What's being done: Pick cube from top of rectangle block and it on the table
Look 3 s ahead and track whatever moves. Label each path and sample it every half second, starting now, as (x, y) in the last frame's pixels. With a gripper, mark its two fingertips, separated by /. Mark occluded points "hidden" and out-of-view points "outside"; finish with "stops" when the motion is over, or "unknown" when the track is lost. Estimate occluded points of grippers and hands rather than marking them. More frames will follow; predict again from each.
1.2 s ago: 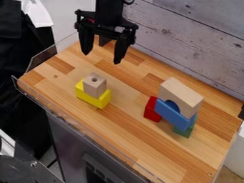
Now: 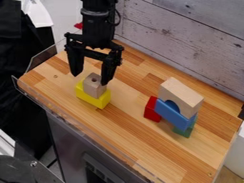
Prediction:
wooden cube with hole: (95, 85) (93, 85) (94, 80) (102, 61) (108, 52) (109, 62) (109, 72)
black robot gripper: (75, 76)/(104, 85) (77, 82)/(101, 90) (82, 80)/(101, 87) (90, 62)/(109, 69) (96, 51)/(116, 58) (96, 56)/(119, 64) (95, 61)/(121, 70)

